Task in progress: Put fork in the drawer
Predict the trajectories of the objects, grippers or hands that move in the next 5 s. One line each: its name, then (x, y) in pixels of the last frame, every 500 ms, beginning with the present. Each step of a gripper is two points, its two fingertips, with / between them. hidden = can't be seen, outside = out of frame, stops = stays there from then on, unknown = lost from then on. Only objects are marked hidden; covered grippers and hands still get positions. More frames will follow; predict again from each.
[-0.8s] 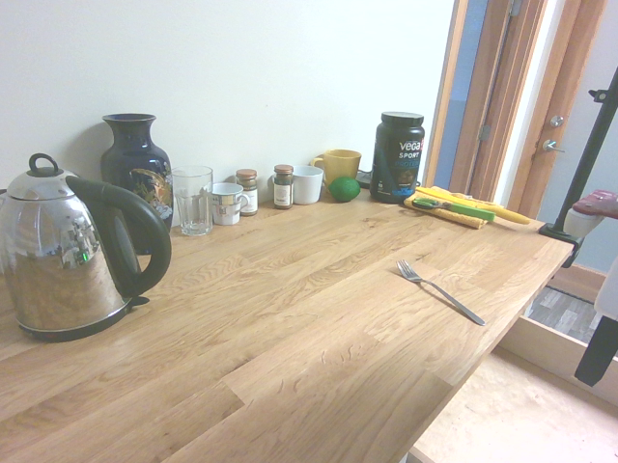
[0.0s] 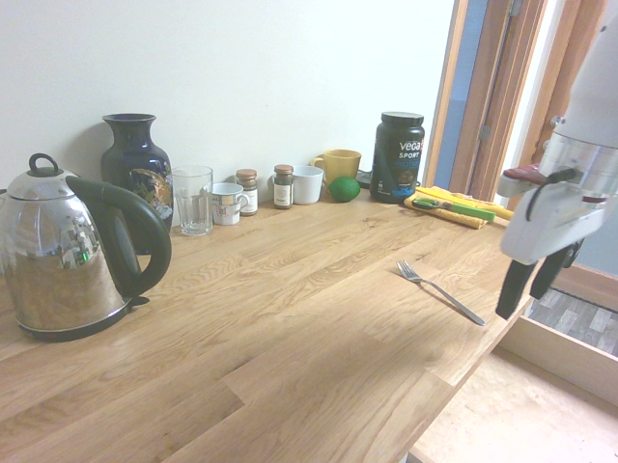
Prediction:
silver metal fork: (439, 290) (439, 290) (439, 290) (439, 290) (439, 290) (439, 290) (439, 290) (438, 291) (435, 286) (438, 260) (463, 255)
robot gripper: (503, 317)/(535, 297) (457, 291)/(494, 277) (425, 278)/(464, 268) (418, 285)/(458, 276) (418, 296)/(458, 286) (414, 291)/(449, 283) (419, 290)/(440, 285) (424, 291)/(434, 288) (425, 286)/(430, 283) (426, 262)/(432, 260) (448, 257)/(454, 255)

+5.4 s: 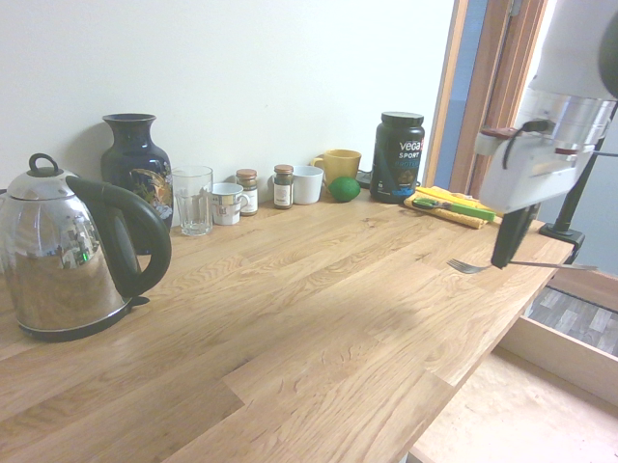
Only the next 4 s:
silver metal fork: (518, 264) (560, 298) (602, 332) (609, 372) (606, 413) (597, 447) (576, 460) (569, 461) (557, 461)
robot gripper: (496, 267)/(503, 264) (550, 300)/(555, 297) (603, 332)/(608, 329) (611, 375)/(616, 372) (604, 418)/(612, 414) (588, 451)/(594, 447) (582, 461)/(589, 461) (577, 461)/(588, 461) (572, 461)/(597, 458)

